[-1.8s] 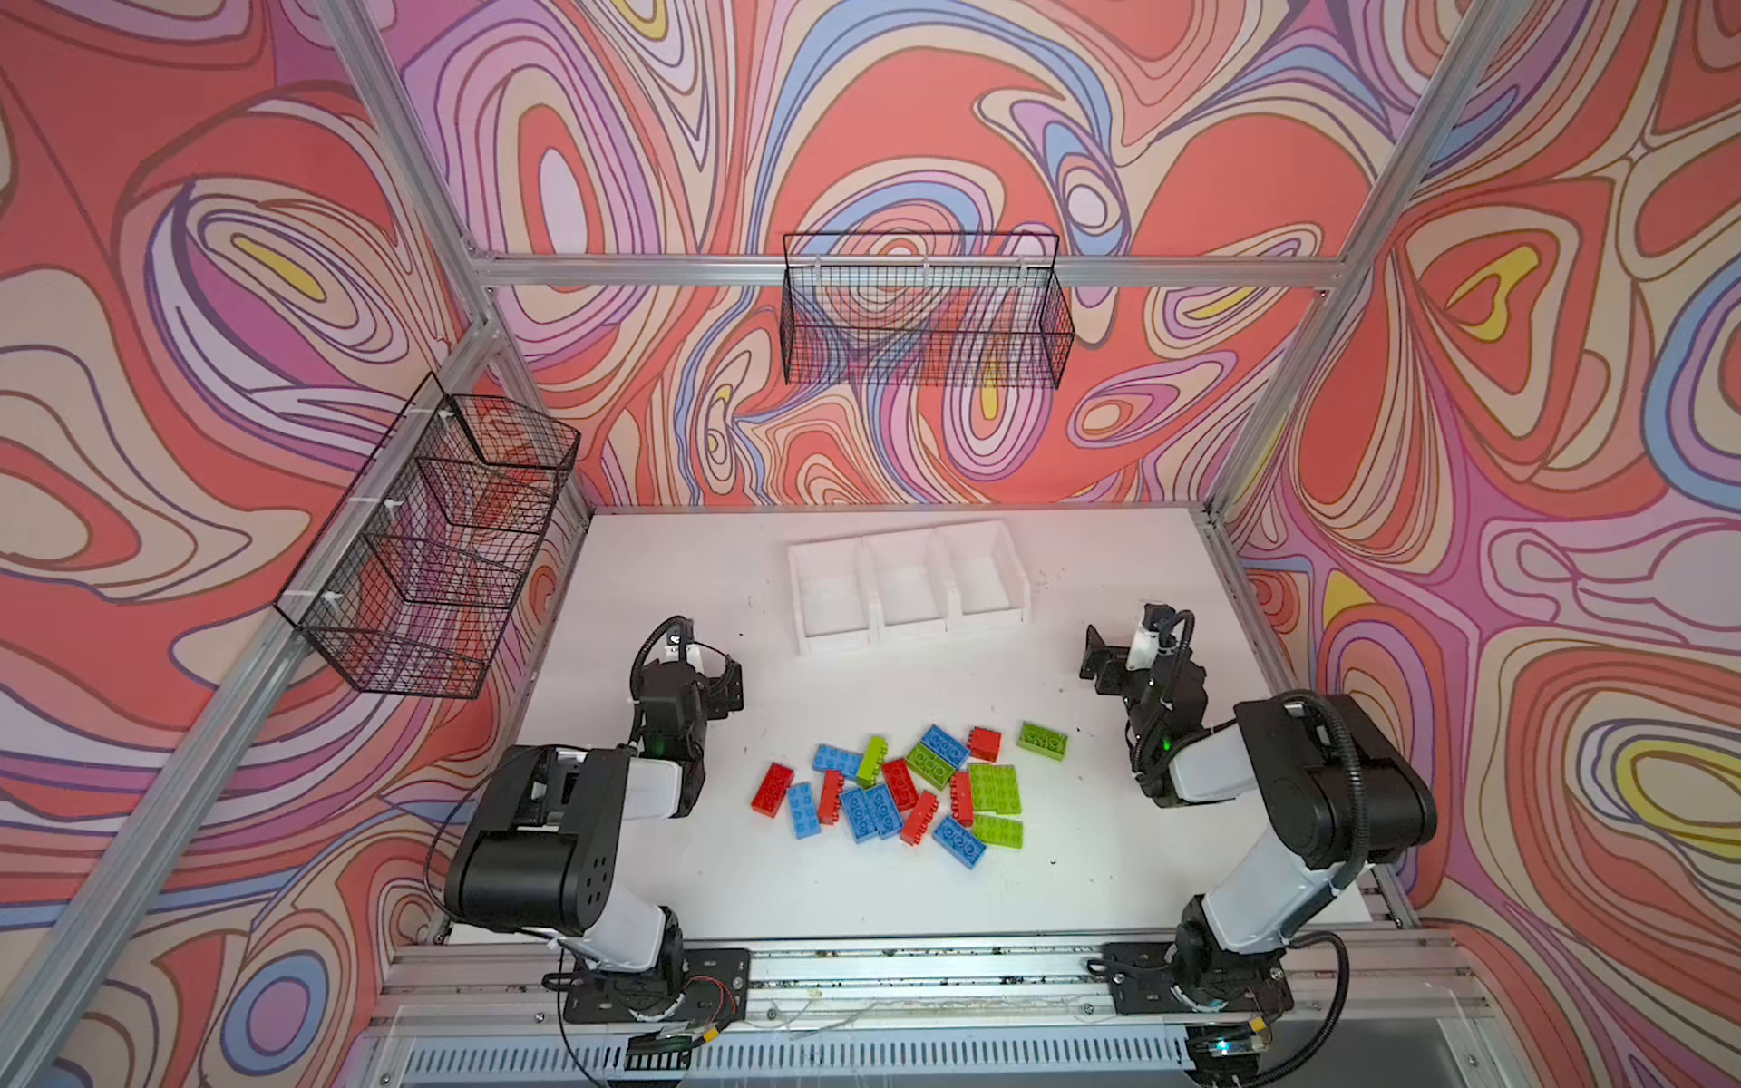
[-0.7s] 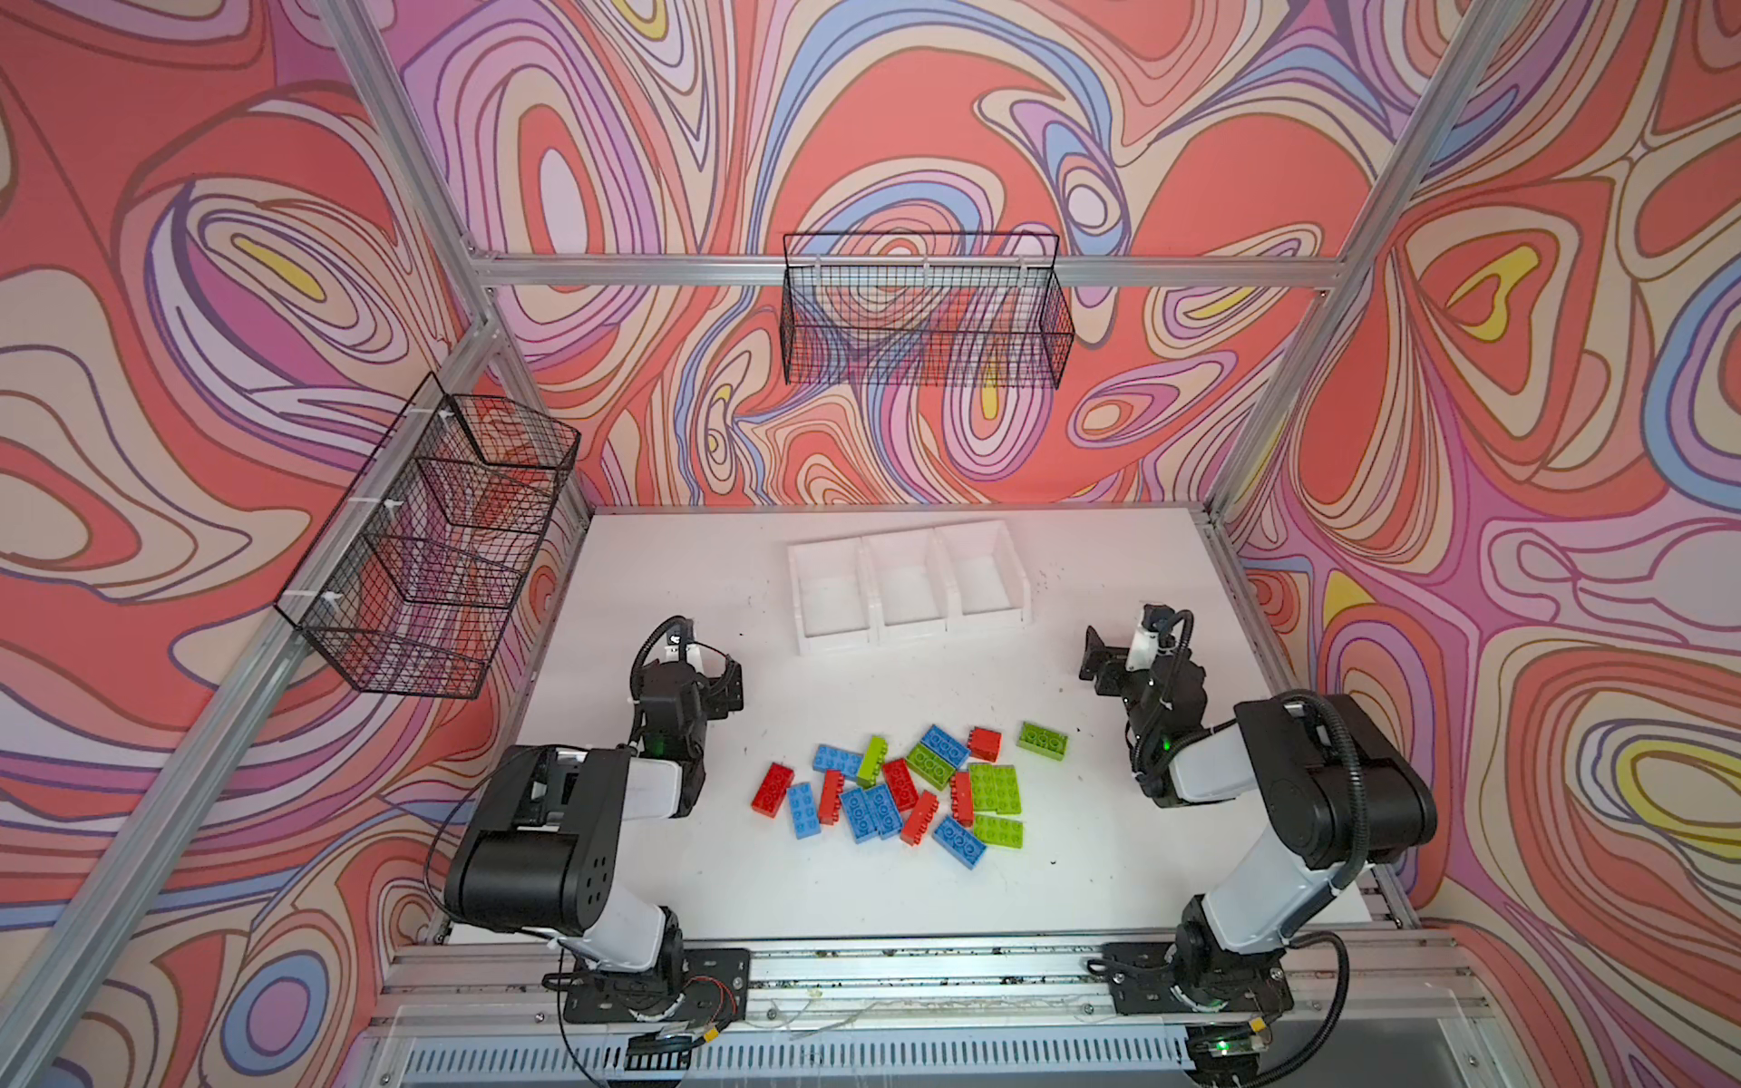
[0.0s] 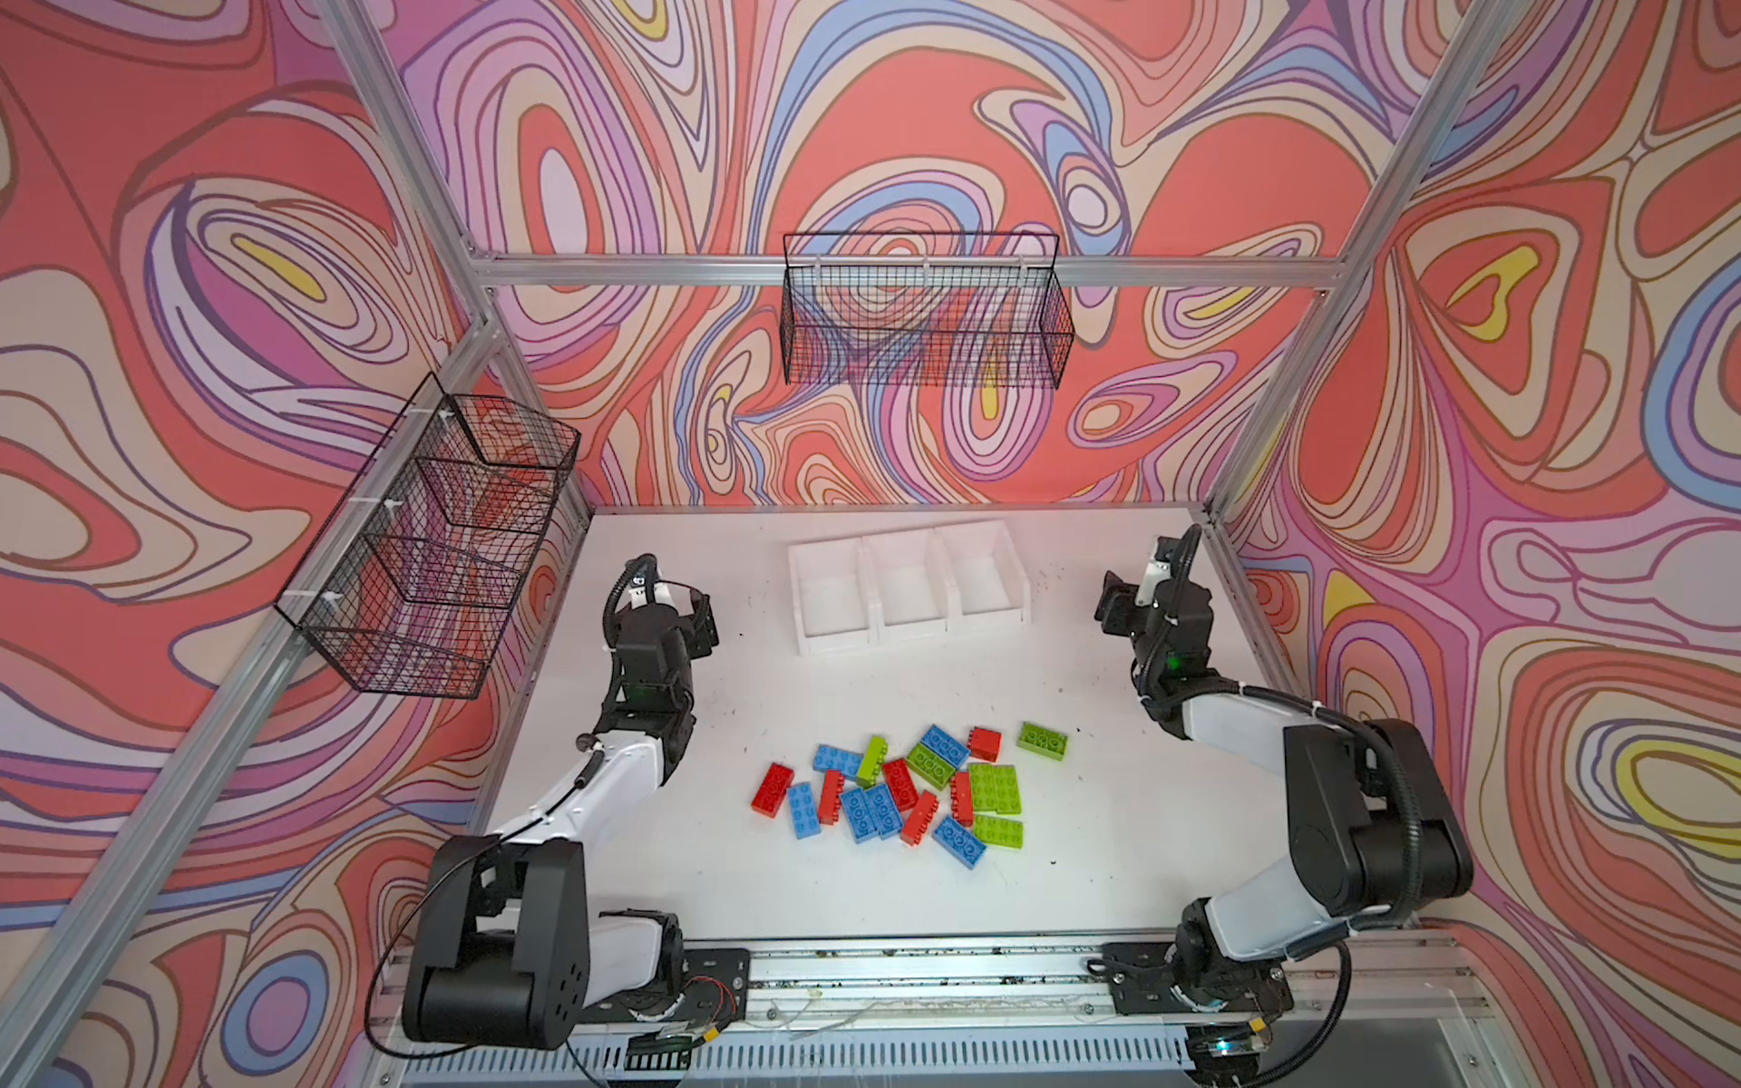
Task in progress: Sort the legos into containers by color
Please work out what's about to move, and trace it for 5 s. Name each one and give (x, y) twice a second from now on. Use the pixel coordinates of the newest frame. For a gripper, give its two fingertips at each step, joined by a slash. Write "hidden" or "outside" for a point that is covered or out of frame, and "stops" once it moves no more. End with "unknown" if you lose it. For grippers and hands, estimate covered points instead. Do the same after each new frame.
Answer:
green lego brick: (1042, 740) (1042, 740) (1042, 740) hidden hidden hidden hidden hidden (977, 566) stops
robot's left gripper: (635, 604)/(691, 592) (711, 643)/(766, 635) (719, 657)/(772, 646) (721, 664)/(775, 652) (721, 664)/(775, 652) (716, 676)/(769, 662) (698, 735)/(750, 715) (713, 763)/(764, 743) (729, 783)/(783, 768) (744, 781)/(788, 771) (761, 764)/(803, 758)
robot's right gripper: (1108, 576)/(1155, 584) (1047, 656)/(1096, 669) (1022, 720)/(1073, 741) (1018, 735)/(1067, 757) (1023, 739)/(1064, 756) (996, 640)/(1038, 647) (969, 578)/(1006, 582) (957, 557)/(1000, 566) (968, 533)/(1014, 543) (993, 546)/(1038, 557) (1004, 569)/(1049, 579)

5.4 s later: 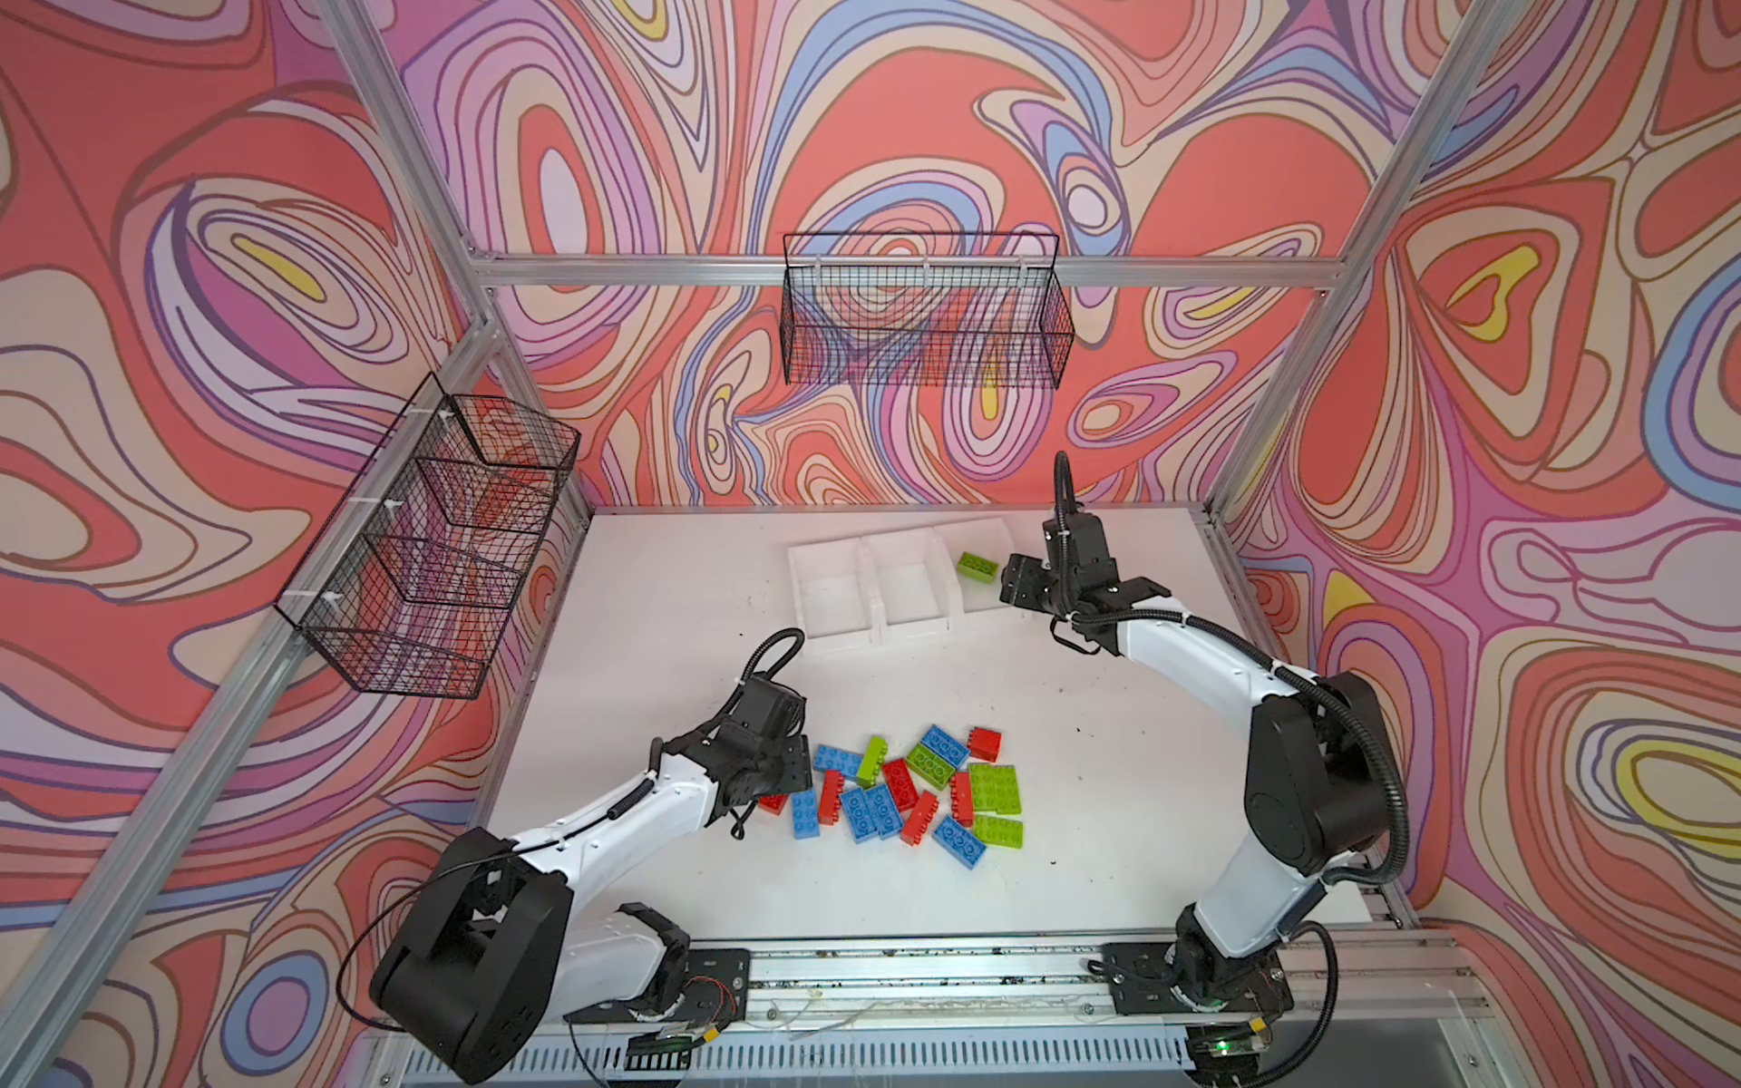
red lego brick: (775, 794) (779, 792) (787, 763) (798, 690) (813, 607) (825, 588) stops
blue lego brick: (944, 745) (944, 745) (944, 745) (944, 745) (944, 745) (944, 745) (944, 745) (948, 745) (945, 733) (944, 650) (919, 610)
robot's left gripper: (765, 765)/(806, 759) (775, 771)/(801, 768) (785, 746)/(806, 745) (789, 641)/(810, 641) (814, 565)/(833, 564) (816, 555)/(842, 554) (798, 548)/(839, 544) (767, 584)/(810, 580) (760, 588)/(803, 585) (741, 634)/(785, 629) (752, 731)/(798, 725)
robot's right gripper: (1005, 574)/(1049, 584) (1006, 589)/(1051, 599) (1012, 619)/(1054, 627) (1026, 653)/(1068, 661) (980, 682)/(1020, 676) (946, 704)/(982, 686) (934, 736)/(963, 713) (931, 746)/(952, 729) (928, 725)/(943, 715) (927, 649)/(943, 642) (908, 562)/(926, 559)

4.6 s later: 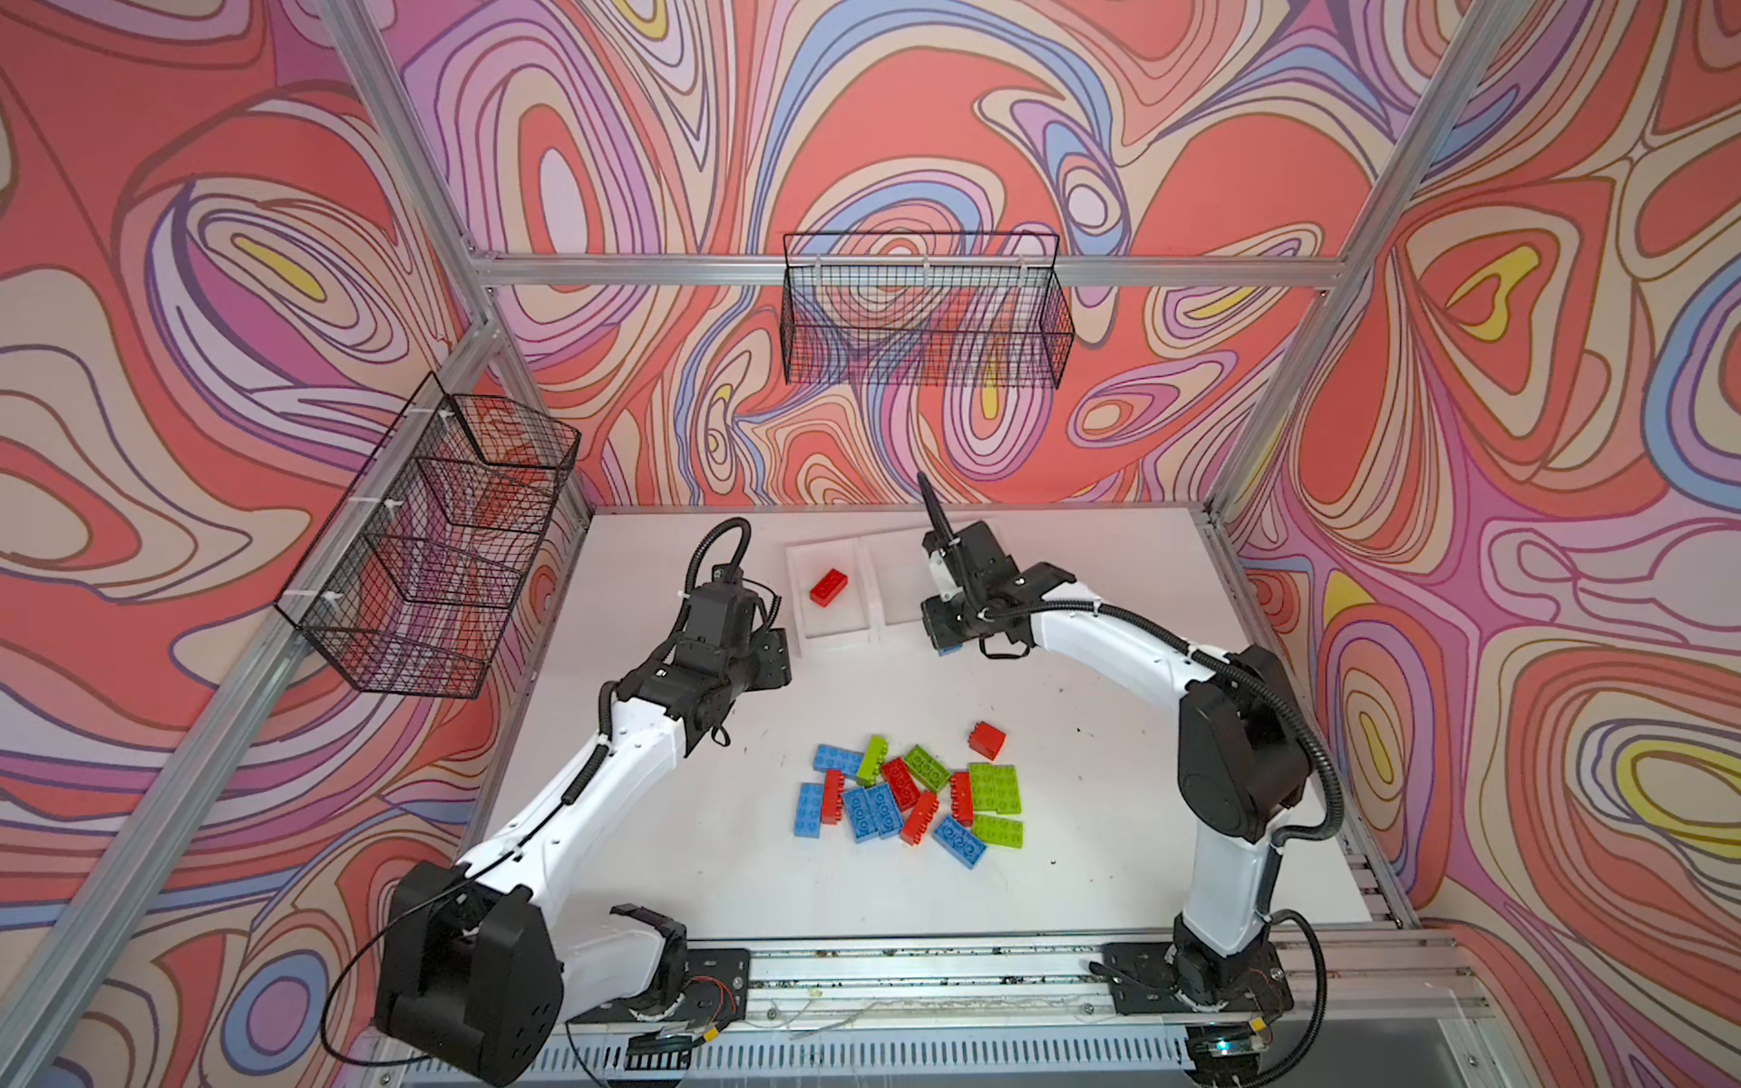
blue lego brick: (944, 636) (915, 606) (897, 585) stops
robot's left gripper: (739, 648)/(784, 643) (753, 741)/(798, 735) (770, 766)/(815, 761) (810, 788)/(845, 788) (825, 783)/(849, 783) (832, 777)/(850, 777) (828, 760)/(842, 760) (832, 774)/(851, 775) (837, 777)/(854, 778) (837, 764)/(850, 765) (826, 660)/(833, 660)
robot's right gripper: (928, 624)/(944, 619) (906, 565)/(923, 564) (885, 561)/(917, 560) (913, 539)/(945, 539) (928, 553)/(959, 554) (947, 547)/(978, 548) (955, 555)/(985, 556) (960, 560)/(991, 561) (962, 565)/(993, 566) (964, 565)/(994, 566) (975, 582)/(1006, 583)

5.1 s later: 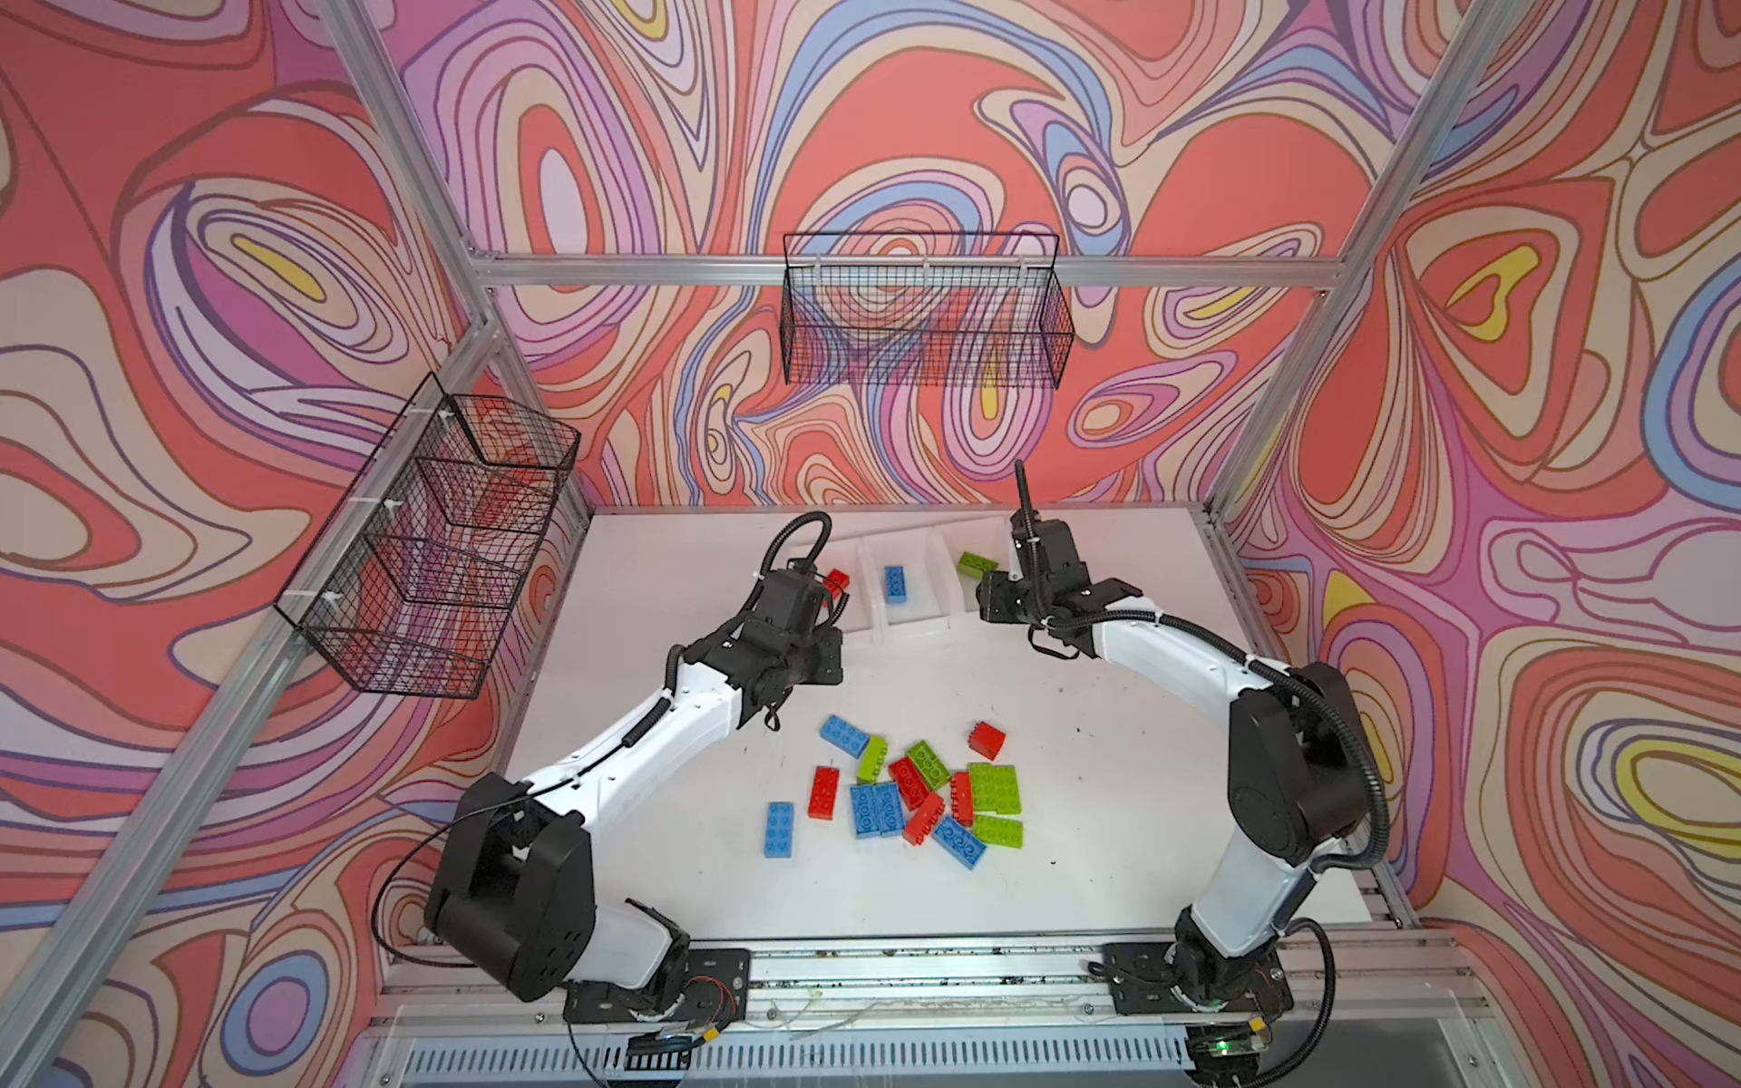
red lego brick: (822, 792) (822, 792) (822, 768) (823, 743) (825, 710) (832, 630) (825, 609) stops
robot's left gripper: (824, 647)/(833, 647) (800, 758)/(842, 759) (808, 769)/(848, 770) (822, 775)/(839, 776) (824, 672)/(843, 673) (829, 583)/(846, 584) (813, 567)/(852, 567) (765, 566)/(808, 563) (752, 586)/(794, 583) (747, 607)/(789, 605) (727, 681)/(771, 675)
robot's right gripper: (979, 592)/(1010, 593) (980, 603)/(1014, 604) (978, 604)/(1012, 605) (980, 611)/(1014, 612) (945, 645)/(978, 647) (899, 686)/(934, 688) (860, 719)/(898, 719) (849, 751)/(889, 746) (861, 759)/(880, 756) (871, 733)/(884, 731) (978, 566)/(991, 567)

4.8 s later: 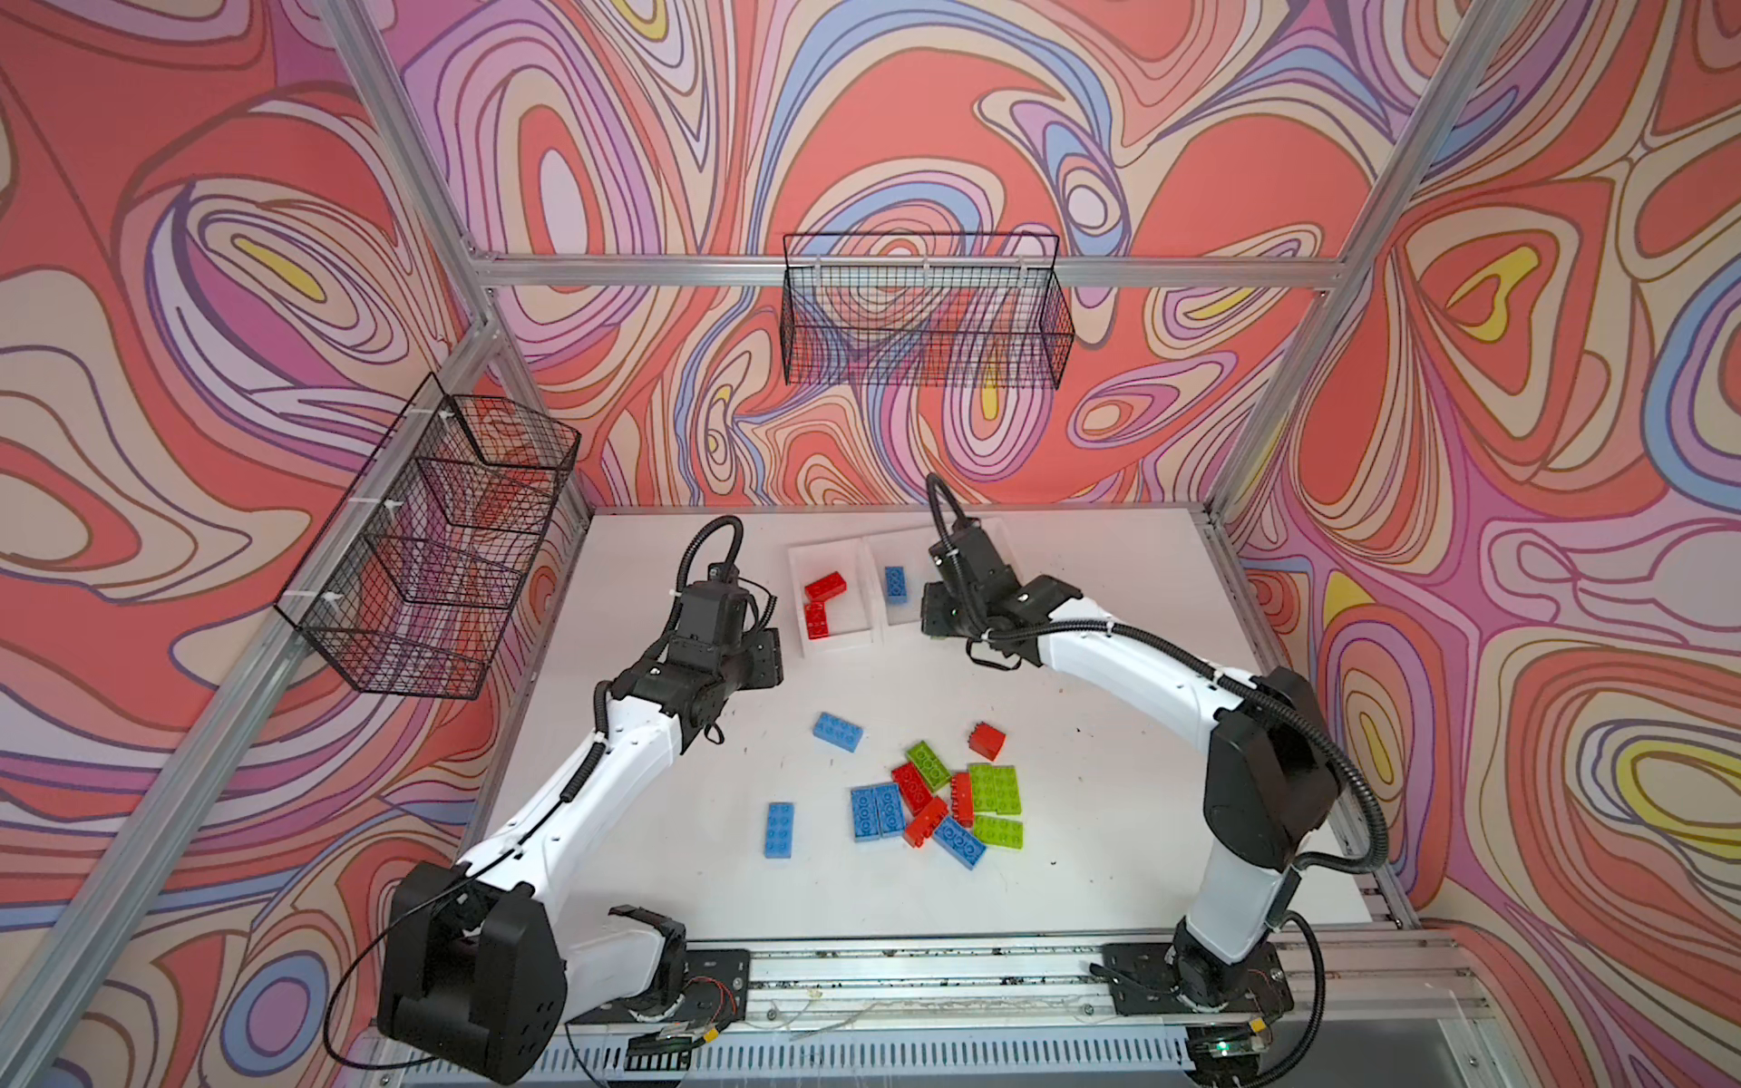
blue lego brick: (778, 830) (778, 830) (778, 830) (778, 830) (780, 826) (786, 816) hidden hidden hidden (925, 601) (925, 601)
robot's left gripper: (733, 646)/(776, 642) (736, 737)/(780, 730) (749, 780)/(793, 771) (758, 803)/(804, 793) (758, 826)/(792, 819) (794, 760)/(815, 758) (857, 596)/(877, 597) (916, 554)/(933, 556) (924, 540)/(959, 544) (870, 522)/(910, 524) (821, 540)/(864, 542)
robot's right gripper: (934, 605)/(947, 606) (987, 547)/(998, 548) (965, 550)/(997, 551) (981, 534)/(1013, 537) (988, 558)/(1019, 563) (999, 571)/(1030, 576) (1013, 629)/(1044, 634) (988, 686)/(1027, 685) (973, 732)/(1016, 724) (969, 751)/(1004, 740) (959, 747)/(986, 737)

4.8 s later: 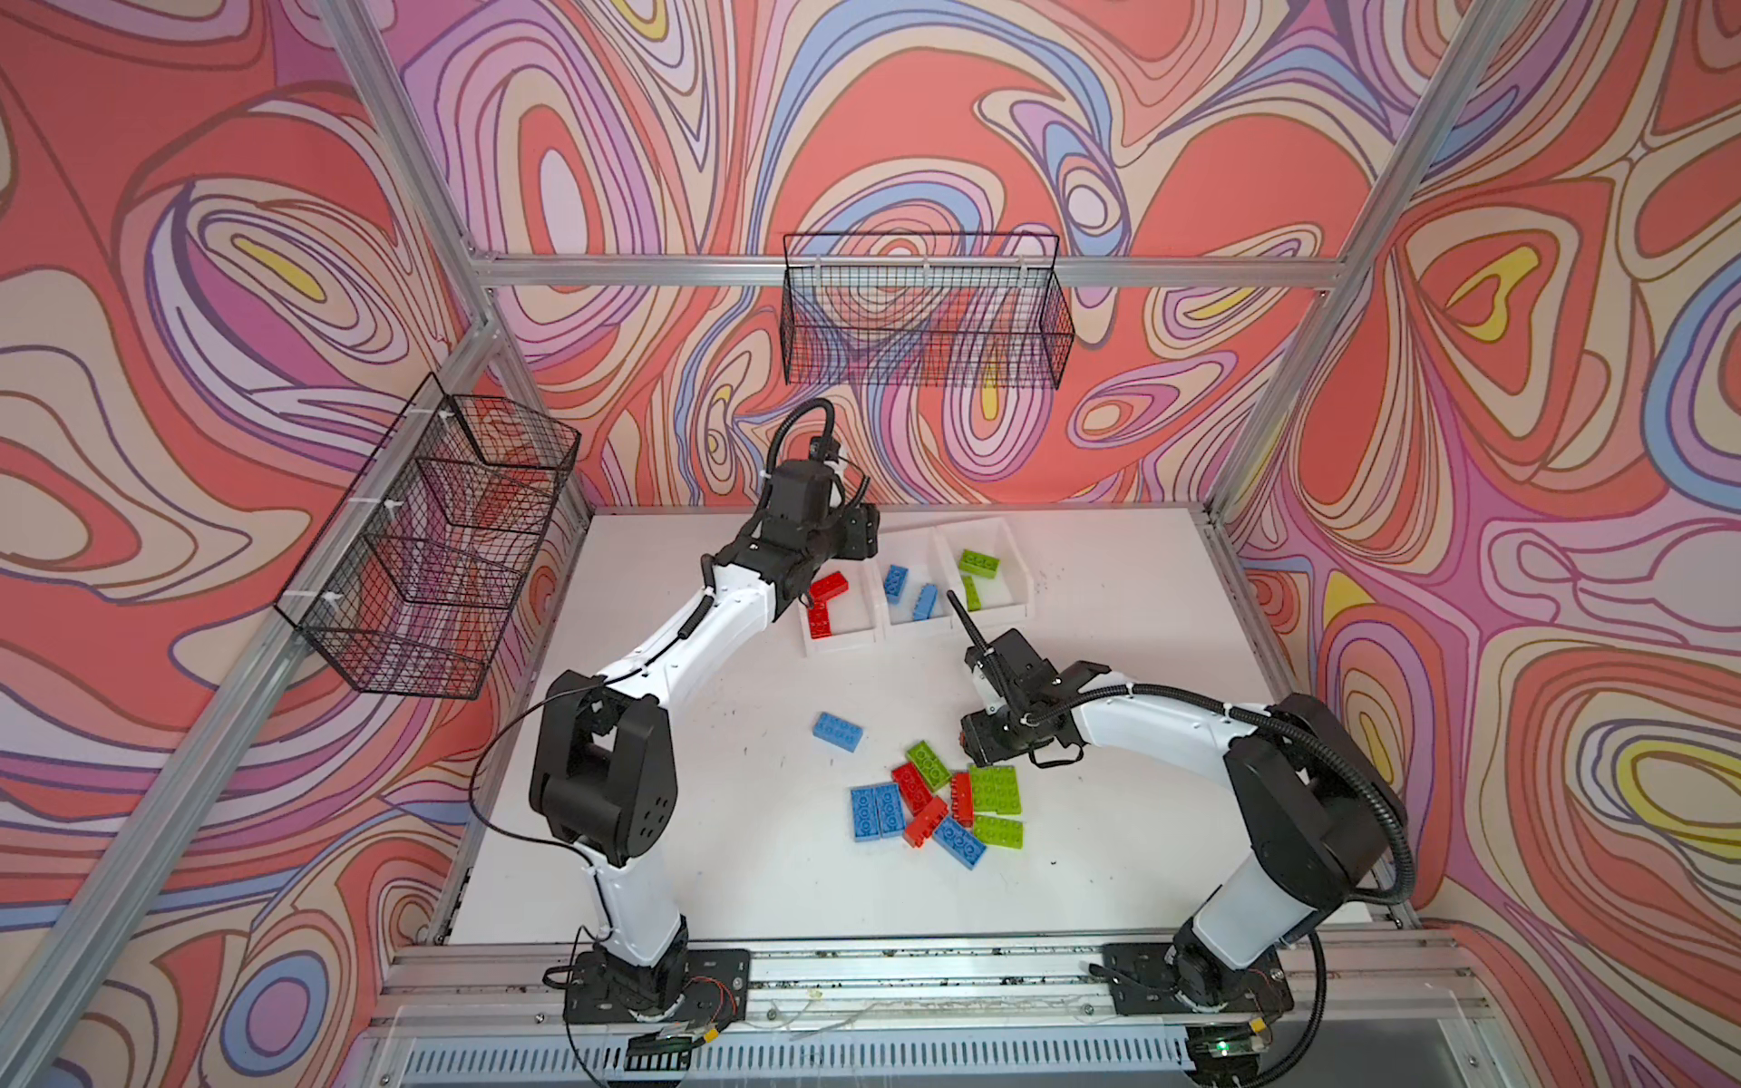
robot's left gripper: (836, 508)/(879, 510) (803, 554)/(847, 556) (760, 621)/(807, 620) (732, 681)/(788, 676) (724, 693)/(780, 690) (775, 660)/(816, 695) (833, 679)/(843, 727) (836, 703)/(840, 743) (837, 718)/(841, 736) (881, 609)/(893, 624) (909, 563)/(925, 572)
robot's right gripper: (966, 749)/(999, 738) (962, 739)/(978, 732) (895, 619)/(912, 614) (837, 591)/(853, 587) (831, 585)/(863, 577) (921, 559)/(956, 556) (958, 618)/(993, 617) (971, 610)/(1005, 610) (977, 611)/(1010, 612) (1002, 660)/(1037, 662) (1009, 676)/(1043, 680)

